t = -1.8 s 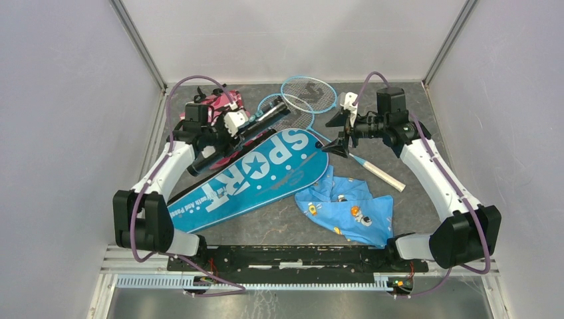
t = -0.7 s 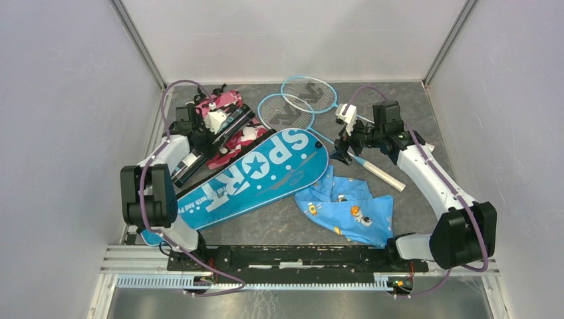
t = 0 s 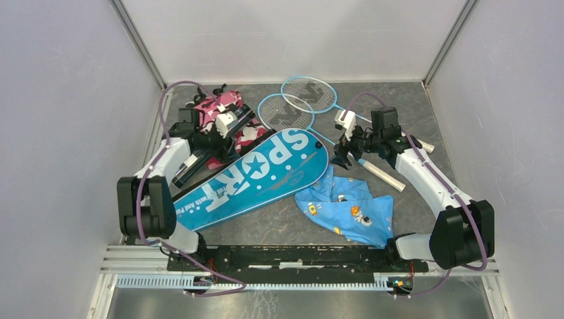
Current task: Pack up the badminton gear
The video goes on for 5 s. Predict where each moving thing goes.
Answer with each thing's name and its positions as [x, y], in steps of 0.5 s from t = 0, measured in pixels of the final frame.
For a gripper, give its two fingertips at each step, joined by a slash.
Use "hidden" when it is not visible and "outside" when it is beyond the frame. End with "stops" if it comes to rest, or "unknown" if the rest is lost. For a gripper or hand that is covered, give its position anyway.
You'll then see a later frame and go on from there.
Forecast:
blue SPORT racket bag: [247, 181] [248, 181] [249, 182] [250, 176] [250, 168] [251, 159] [256, 163] [259, 166] [261, 166] [265, 164] [268, 164]
robot's left gripper: [231, 146]/[240, 157] [244, 151]/[253, 161] [250, 162]/[253, 166] [249, 152]/[249, 152] [258, 134]/[258, 134] [262, 129]/[262, 129] [272, 130]/[272, 130] [280, 135]/[280, 135] [284, 138]/[286, 140] [288, 135]/[299, 150] [282, 131]/[292, 143]
robot's right gripper: [330, 160]/[339, 140] [330, 161]/[339, 141] [330, 162]/[339, 143] [329, 162]/[339, 143] [318, 118]/[328, 94] [301, 111]/[318, 94] [291, 108]/[309, 103] [292, 113]/[307, 112] [299, 116]/[299, 116] [306, 110]/[306, 110] [304, 111]/[304, 111]

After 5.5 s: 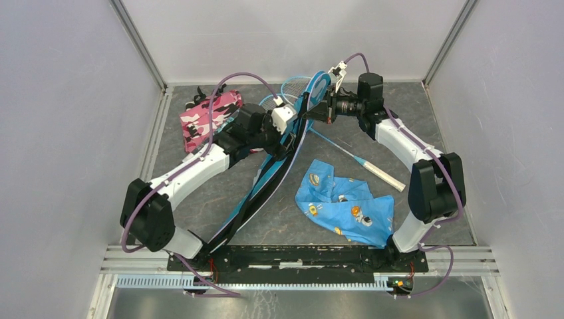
robot's left gripper: [282, 137]/[294, 151] [279, 137]/[292, 151] [283, 141]/[283, 141] [289, 144]/[289, 144] [295, 149]/[295, 149] [309, 159]/[310, 163] [298, 160]/[303, 180] [281, 142]/[292, 161] [280, 153]/[291, 173] [276, 155]/[283, 167] [278, 159]/[278, 159]
robot's right gripper: [303, 115]/[303, 115] [303, 119]/[303, 119] [305, 122]/[306, 122] [308, 125]/[308, 125] [315, 124]/[315, 124] [312, 123]/[312, 123] [314, 119]/[314, 119] [314, 124]/[314, 124] stops

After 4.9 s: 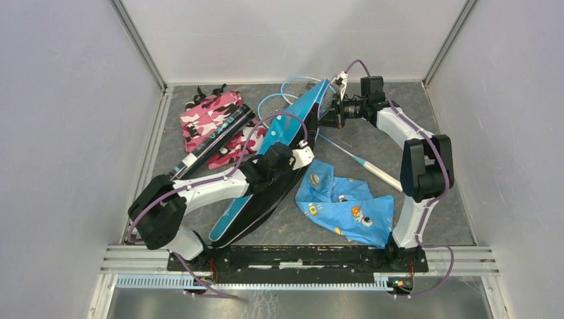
robot's left gripper: [278, 159]/[278, 159] [277, 149]/[277, 149] [277, 147]/[277, 147] [279, 147]/[279, 147] [281, 148]/[281, 148] [282, 150]/[282, 150] [286, 150]/[290, 154] [279, 139]/[293, 153] [274, 129]/[291, 145] stops
robot's right gripper: [314, 124]/[314, 124] [318, 127]/[319, 124] [329, 132]/[336, 125] [320, 144]/[327, 137] [304, 148]/[313, 143] [297, 143]/[305, 142] [295, 131]/[300, 132] stops

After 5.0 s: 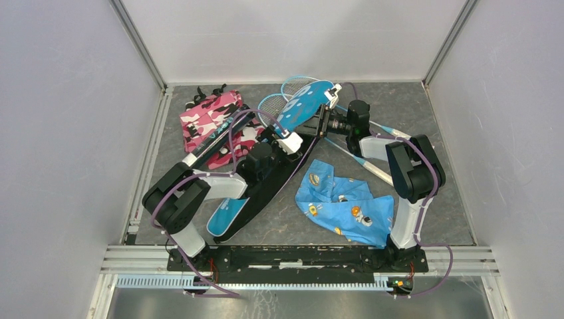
blue SPORT racket bag: [273, 159] [274, 160] [275, 161] [274, 162] [268, 160] [262, 158] [252, 152] [249, 150] stops
robot's left gripper: [274, 128]/[291, 144] [276, 127]/[293, 143] [279, 131]/[282, 134] [283, 130]/[284, 131] [277, 131]/[279, 132] [263, 119]/[265, 120] [249, 111]/[250, 111] stops
robot's right gripper: [294, 130]/[297, 131] [294, 126]/[296, 129] [294, 127]/[296, 131] [306, 124]/[312, 126] [325, 125]/[331, 118] [334, 123]/[344, 114] [329, 134]/[338, 124] [339, 119]/[350, 106] [349, 120]/[360, 108] [354, 122]/[362, 114] [357, 122]/[360, 119]

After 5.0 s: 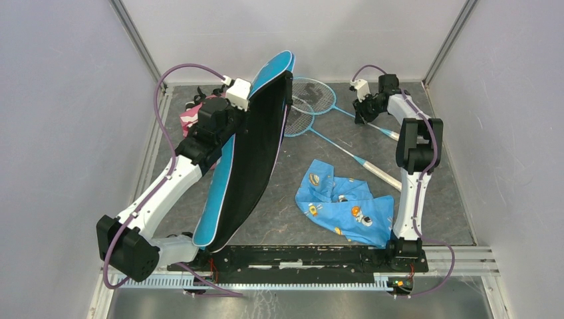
blue SPORT racket bag: [248, 151] [245, 150] [243, 150] [255, 153] [261, 153] [280, 154] [290, 159] [295, 166] [297, 167] [299, 175] [298, 175]
blue badminton racket: [353, 116] [353, 119] [354, 113] [354, 118] [344, 143] [342, 150] [344, 154] [335, 155] [320, 164] [316, 178] [316, 178]
robot's left gripper: [246, 110]/[248, 110] [241, 107]/[243, 108] [231, 108]/[233, 109] [240, 116]/[242, 116] [253, 119]/[255, 119] [276, 122]/[278, 122] [295, 123]/[296, 123] [302, 134]/[304, 134] [304, 139]/[306, 139] [309, 150]/[310, 150] [308, 150]/[309, 150]
robot's right gripper: [357, 122]/[360, 119] [360, 126]/[361, 126] [366, 123]/[367, 122] [373, 130]/[374, 129] [365, 155]/[366, 154] [355, 160]/[356, 159] [350, 156]/[350, 156] [326, 150]/[327, 150] [314, 157]/[315, 156] [309, 175]/[316, 168] [315, 187]/[321, 180]

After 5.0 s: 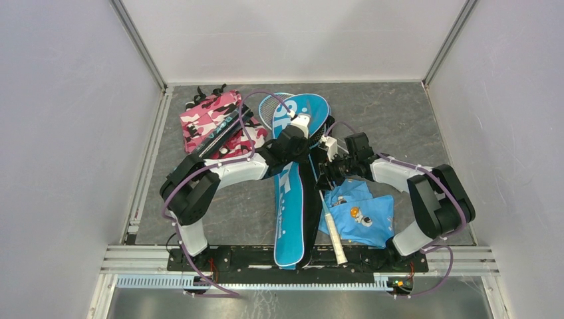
blue SPORT racket bag: [298, 175] [294, 175] [292, 173] [292, 172] [291, 169] [290, 168] [292, 165] [294, 162] [294, 163] [300, 169] [297, 168]
blue badminton racket: [316, 178] [313, 177] [310, 175] [307, 172] [306, 169] [306, 166] [305, 164] [305, 164] [304, 165] hidden hidden
robot's right gripper: [315, 187]/[320, 181] [312, 187]/[313, 186] [307, 178]/[307, 178] [305, 175]/[305, 175] [305, 172]/[305, 172] [305, 169]/[305, 169] [304, 168]/[304, 168] [299, 166]/[299, 166] [297, 166]/[297, 166] [295, 168]/[297, 168] [297, 166]/[306, 163]

